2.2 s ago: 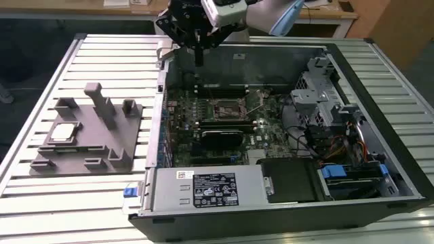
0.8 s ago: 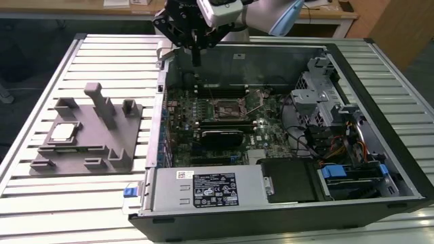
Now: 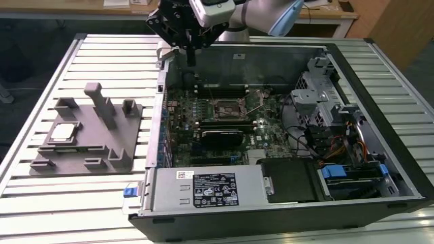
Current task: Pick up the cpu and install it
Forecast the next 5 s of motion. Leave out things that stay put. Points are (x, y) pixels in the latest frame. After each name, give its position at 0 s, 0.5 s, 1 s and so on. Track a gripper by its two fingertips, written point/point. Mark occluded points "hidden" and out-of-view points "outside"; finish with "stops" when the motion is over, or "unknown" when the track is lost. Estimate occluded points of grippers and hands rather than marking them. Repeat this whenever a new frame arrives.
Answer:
gripper: (194, 71)/(193, 71) (190, 71)/(190, 71) (187, 71)/(187, 71) (184, 71)/(184, 71) (181, 71)/(181, 71) (179, 71)/(178, 71) (176, 71)/(176, 71) (173, 72)/(173, 72) (170, 72)/(170, 72) (167, 72)/(167, 72) (165, 72)/(164, 72)

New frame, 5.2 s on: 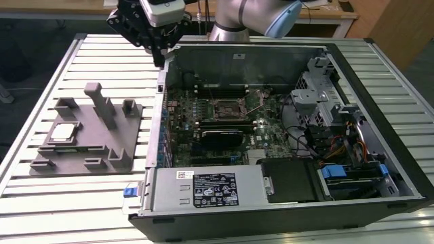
gripper: (163, 72)/(163, 72) (160, 72)/(160, 72) (157, 72)/(156, 72) (153, 72)/(152, 72) (149, 72)/(148, 72) (144, 72)/(144, 72) (140, 72)/(140, 72) (136, 72)/(136, 72) (131, 72)/(131, 72) (127, 72)/(126, 72) (121, 72)/(121, 72)

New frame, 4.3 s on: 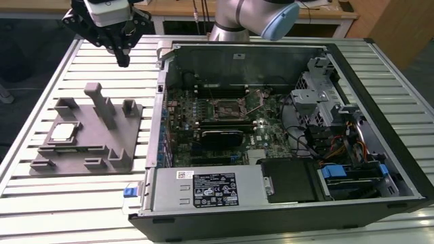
gripper: (129, 72)/(128, 72) (124, 72)/(123, 72) (118, 72)/(117, 72) (111, 72)/(111, 72) (105, 73)/(105, 73) (99, 73)/(99, 73) (94, 73)/(93, 73) (88, 73)/(87, 73) (82, 73)/(81, 73) (77, 74)/(76, 74) (73, 75)/(72, 75)

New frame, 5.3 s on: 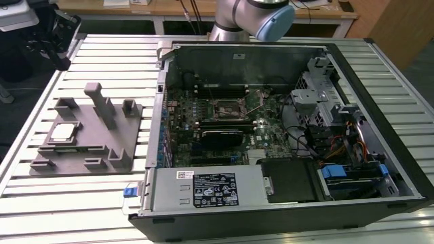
gripper: (71, 76)/(70, 76) (68, 77)/(67, 77) (65, 80)/(64, 80) (63, 84)/(63, 84) (63, 87)/(62, 87) (62, 90)/(62, 90) (62, 94)/(61, 94) (61, 97)/(61, 97) (60, 100)/(60, 100) (60, 103)/(60, 103) (62, 105)/(62, 105)

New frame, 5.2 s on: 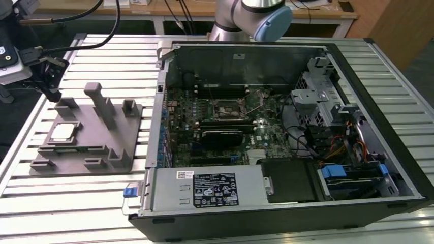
gripper: (62, 105)/(62, 105) (62, 105)/(62, 105) (62, 105)/(62, 105) (62, 106)/(62, 106) (62, 109)/(62, 109) (63, 111)/(62, 111) (61, 114)/(61, 114) (61, 117)/(60, 117) (61, 119)/(61, 119) (62, 121)/(62, 121) (63, 123)/(63, 123)

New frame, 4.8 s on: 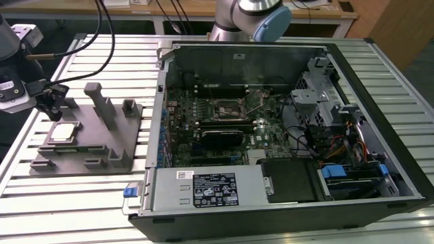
gripper: (63, 122)/(62, 122) (64, 124)/(63, 124) (64, 126)/(63, 126) (64, 129)/(64, 129) (65, 131)/(65, 131) (66, 133)/(66, 133) (66, 134)/(66, 134) (66, 134)/(66, 134) (69, 134)/(63, 134) (73, 134)/(59, 134) (75, 134)/(57, 133)

